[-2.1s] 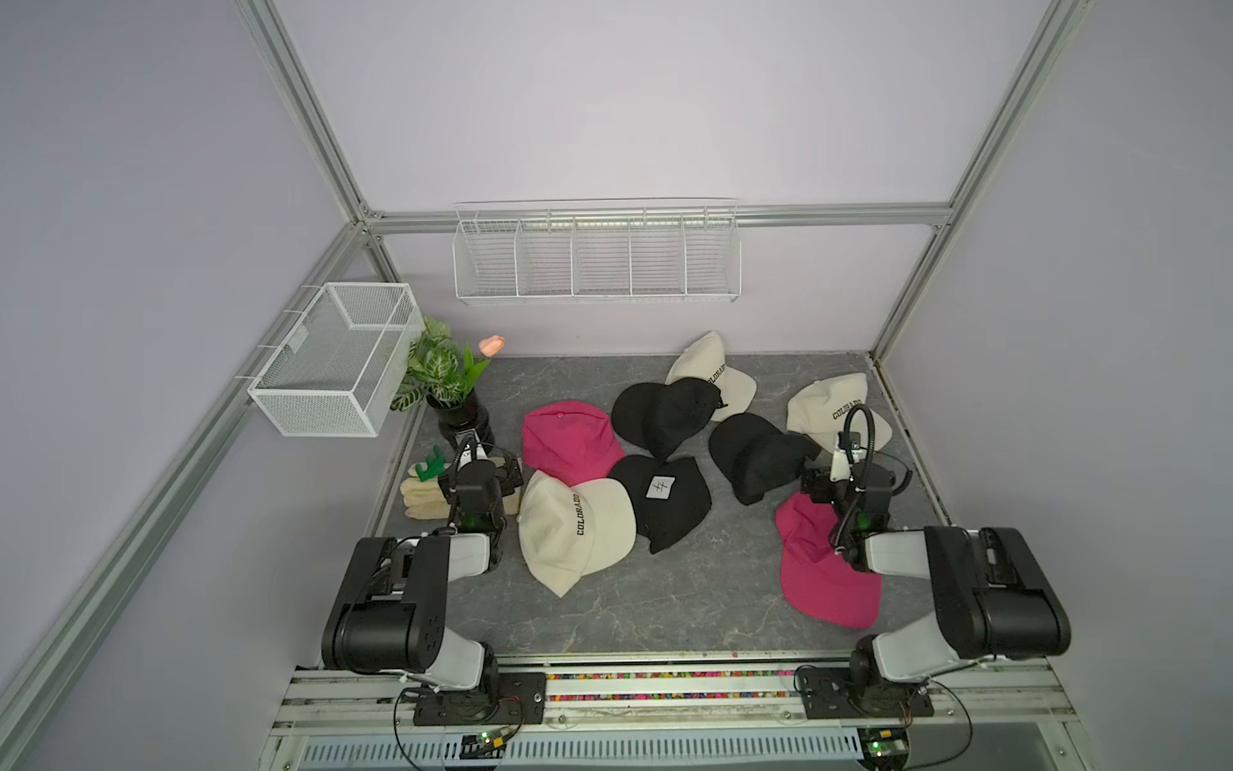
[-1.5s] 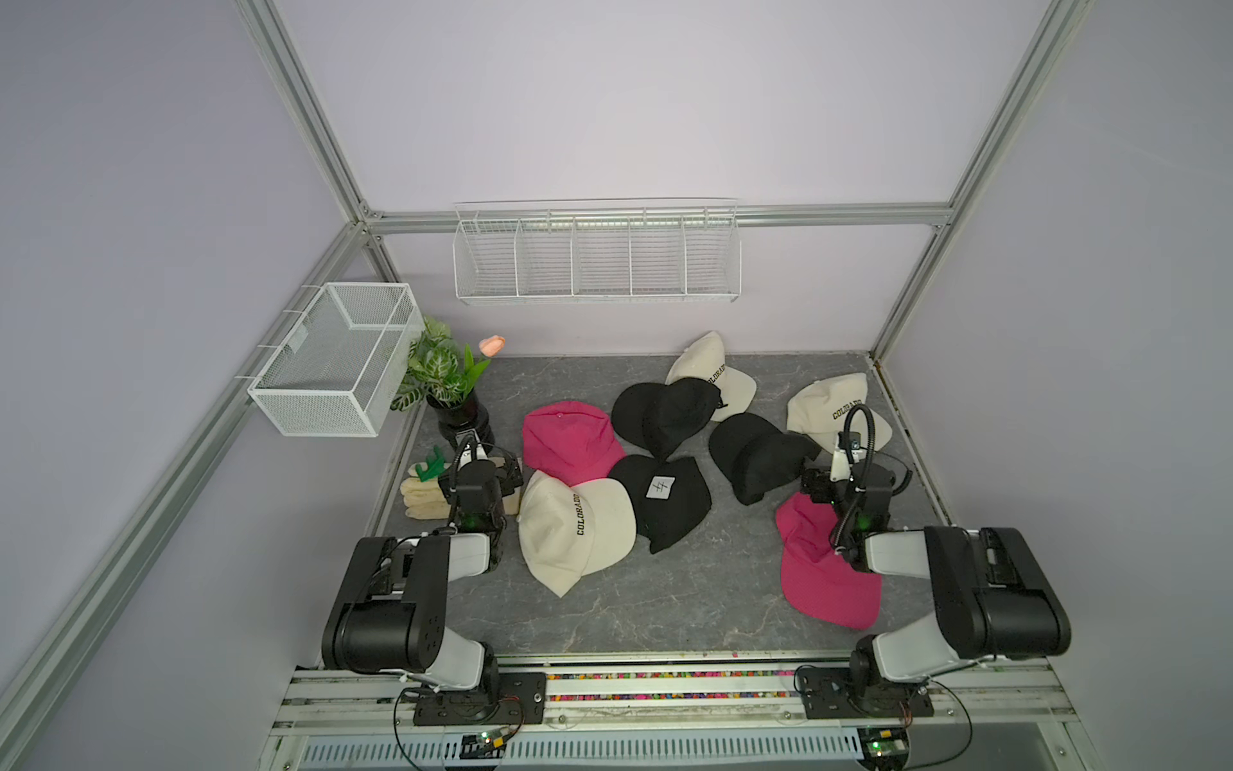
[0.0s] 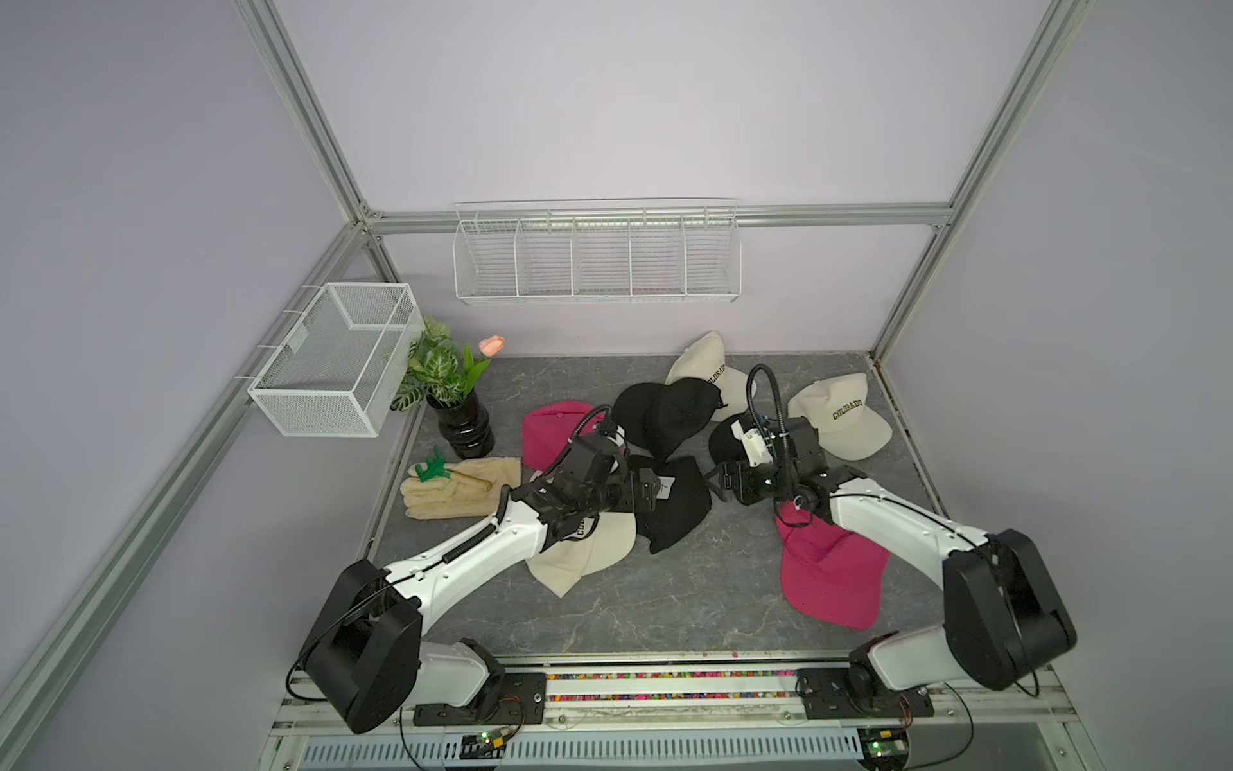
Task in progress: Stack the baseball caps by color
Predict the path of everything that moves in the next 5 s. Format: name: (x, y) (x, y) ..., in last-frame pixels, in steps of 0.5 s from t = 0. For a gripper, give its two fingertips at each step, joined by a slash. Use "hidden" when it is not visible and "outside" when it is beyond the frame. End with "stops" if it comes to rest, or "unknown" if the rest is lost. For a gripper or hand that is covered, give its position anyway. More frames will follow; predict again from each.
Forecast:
black cap with white patch: (661, 499) (668, 491) (675, 483) (682, 473) (688, 462) (694, 451) (711, 416) stops
cream cap with lettering: (574, 530) (559, 532) (544, 533) stops
robot's left gripper: (611, 484)/(657, 484) (600, 517)/(644, 510) (564, 527)/(606, 509) (594, 473)/(630, 454) (633, 468)/(644, 460) (650, 445)/(651, 444) (662, 405)/(663, 404) (675, 398)/(676, 397) (672, 404)/(673, 403) (669, 402)/(670, 401) (662, 404)/(663, 402)
robot's right gripper: (704, 480)/(735, 477) (672, 496)/(706, 500) (676, 487)/(688, 488) (694, 460)/(698, 458) (684, 455)/(690, 451) (733, 438)/(751, 451) (752, 428)/(756, 448) (755, 390)/(750, 404) (758, 383)/(750, 390) (754, 391)/(749, 395) (751, 392)/(751, 393)

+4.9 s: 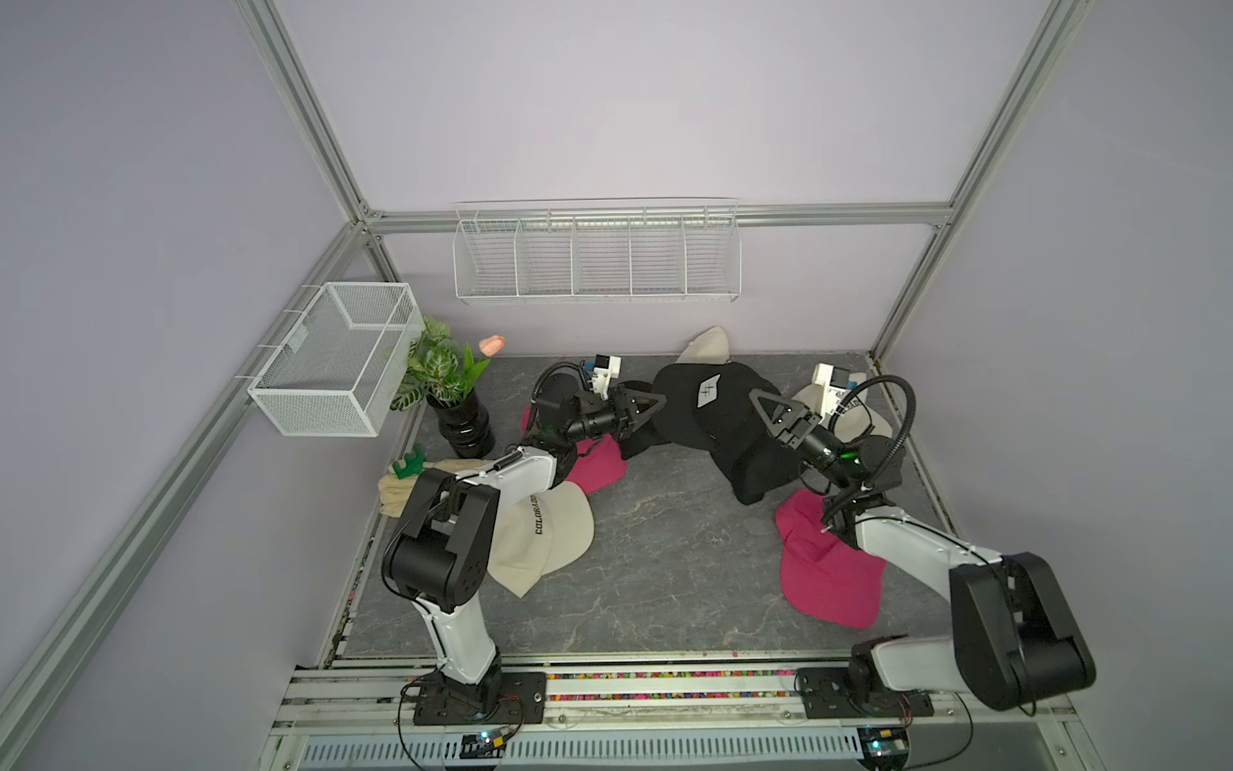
black cap with white patch: (715, 409) (722, 424) (715, 461) (696, 503) (679, 496) (663, 490) stops
robot's left gripper: (663, 403)/(664, 402) (640, 415)/(652, 404) (571, 415)/(609, 403) (558, 441)/(604, 431) (555, 455)/(601, 444) (579, 476)/(621, 467) (593, 489)/(633, 482) (607, 494)/(647, 491) (633, 505)/(672, 503) (619, 502)/(662, 499) (626, 515)/(666, 514)
robot's right gripper: (752, 391)/(751, 392) (745, 396)/(746, 396) (711, 453)/(712, 452) (689, 494)/(689, 492) (683, 477)/(681, 470) (684, 449)/(703, 429) (702, 464)/(733, 466) (688, 482)/(715, 483) (681, 488)/(706, 488) stops

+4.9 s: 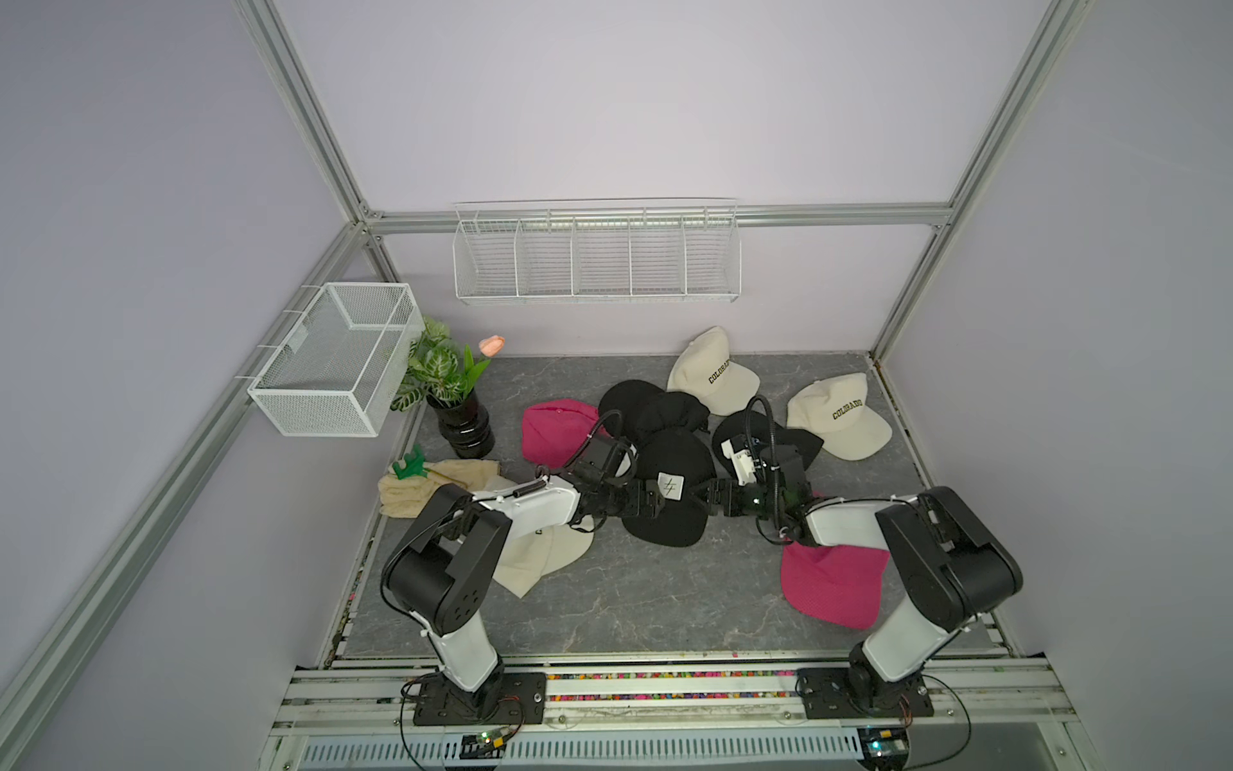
plain black cap: (763, 453) (763, 453) (763, 453) (763, 453) (763, 453) (763, 453) (763, 453) (763, 445) (752, 414) (735, 397) (712, 399)
robot's left gripper: (623, 505)/(663, 504) (626, 519)/(666, 518) (629, 501)/(669, 500) (621, 486)/(663, 484) (605, 460)/(648, 450) (590, 441)/(632, 425) (596, 444)/(638, 430) (614, 440)/(653, 427) (653, 401)/(678, 385) (672, 392)/(691, 380) (680, 397)/(682, 396)
robot's right gripper: (688, 492)/(712, 492) (690, 498)/(715, 498) (680, 467)/(704, 470) (723, 440)/(751, 448) (787, 461)/(816, 486) (781, 461)/(800, 487) (774, 442)/(785, 470) (778, 421)/(778, 422) (772, 362)/(772, 362) (747, 380)/(746, 380) (733, 391)/(731, 385)

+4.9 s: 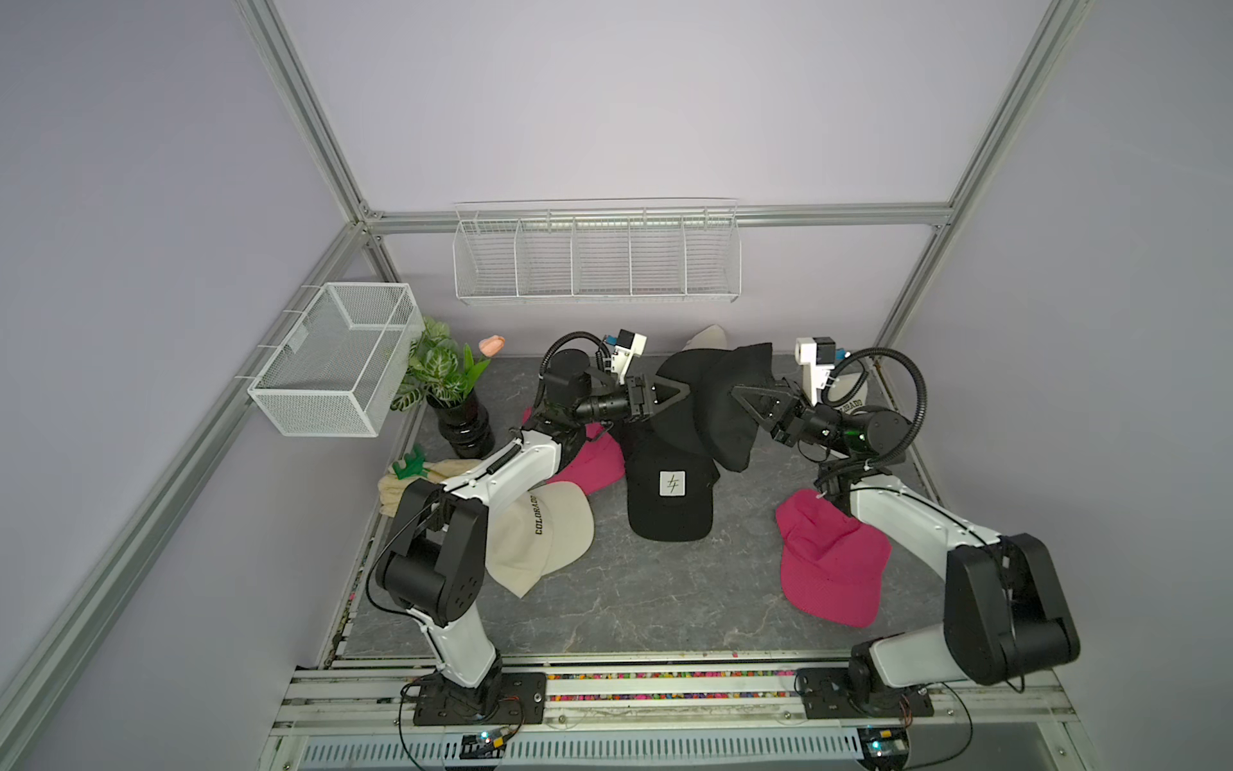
plain black cap: (715, 401) (701, 391) (704, 383) (705, 382) (706, 389) (704, 394) (700, 395) (697, 397) (719, 408) (740, 433) (714, 468)
robot's left gripper: (681, 396)/(688, 391) (664, 380)/(665, 380) (668, 375)/(669, 374) (671, 373)/(672, 372) (677, 377)/(677, 376) (670, 384)/(670, 383) (667, 385)/(668, 384) (667, 387)/(668, 386) (653, 398)/(662, 389) (603, 375)/(638, 372) (647, 385)/(671, 423)
robot's right gripper: (733, 389)/(732, 387) (746, 402)/(753, 397) (749, 394)/(748, 393) (744, 391)/(739, 388) (733, 383)/(727, 381) (735, 391)/(727, 382) (733, 391)/(728, 384) (730, 385)/(730, 385) (735, 394)/(735, 394) (735, 411)/(736, 410) (700, 479)/(699, 475)

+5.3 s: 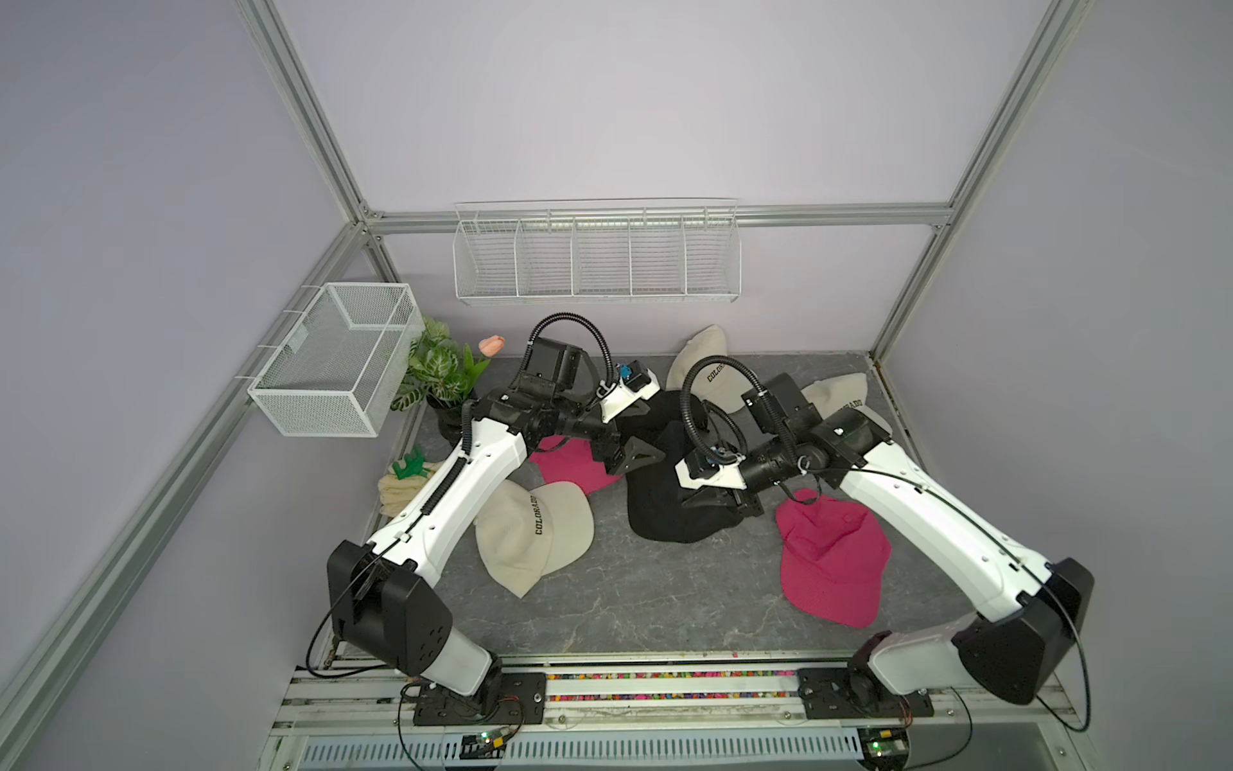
plain black cap: (701, 488) (682, 502) (684, 514) (681, 509) (674, 499) (667, 494) (662, 503) (673, 494) stops
robot's left gripper: (648, 411)/(662, 456) (657, 455)/(649, 502) (654, 456)/(652, 492) (655, 457)/(653, 492) (657, 462)/(653, 493) (650, 467)/(650, 469) (650, 462)/(650, 463) (655, 450)/(656, 452) (659, 442)/(660, 443) (653, 439)/(653, 440) (657, 449)/(658, 450)
robot's right gripper: (684, 507)/(682, 502) (681, 519)/(679, 515) (687, 520)/(685, 516) (692, 509)/(691, 505) (685, 498)/(683, 494) (694, 490)/(688, 477) (714, 499)/(708, 482) (721, 484)/(721, 482) stops

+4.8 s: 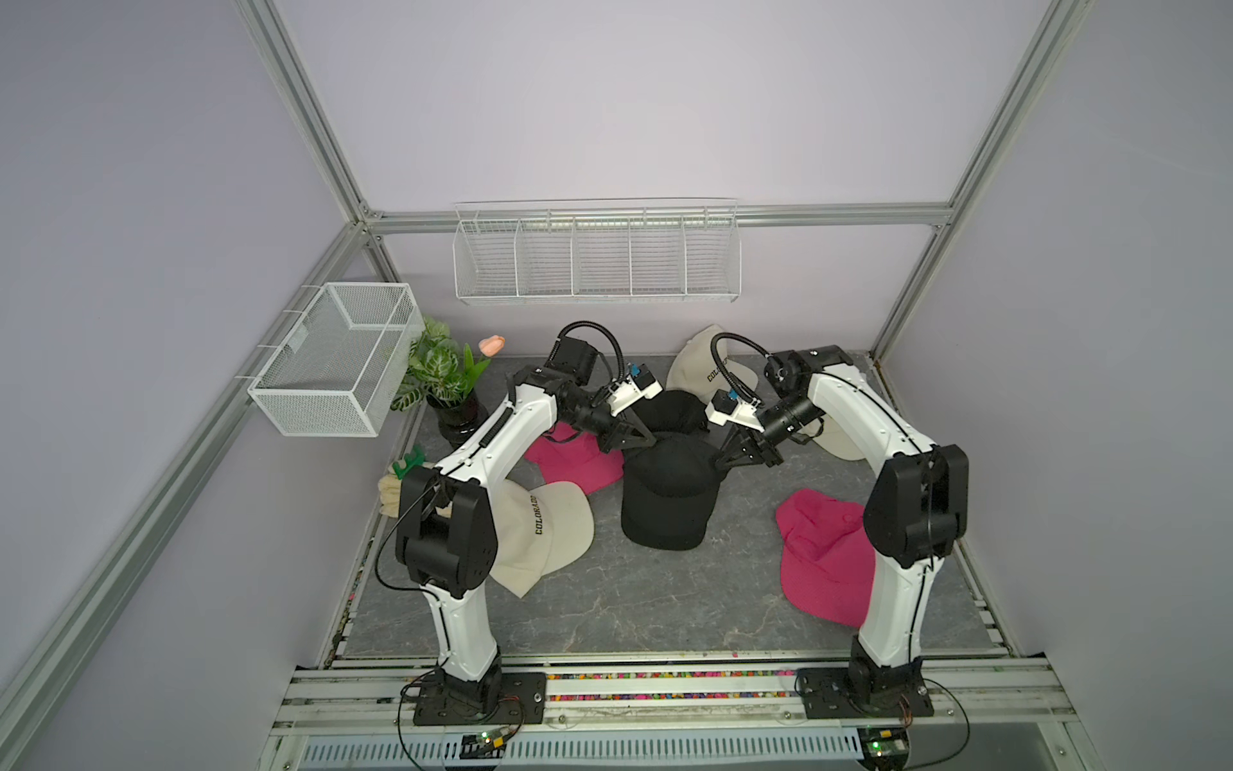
robot's left gripper: (654, 441)/(655, 442) (658, 454)/(658, 455) (648, 444)/(649, 445) (651, 430)/(659, 439) (594, 404)/(634, 415) (593, 460)/(630, 467) (627, 484)/(648, 491) (625, 489)/(646, 495) (613, 399)/(649, 398) (635, 413)/(662, 414) (642, 398)/(644, 399)
robot's right gripper: (719, 469)/(717, 465) (718, 485)/(717, 481) (708, 476)/(708, 471) (708, 479)/(711, 470) (721, 454)/(747, 433) (699, 512)/(730, 497) (685, 519)/(719, 504) (690, 514)/(728, 502) (702, 500)/(737, 488) (687, 520)/(718, 503) (657, 524)/(686, 500)

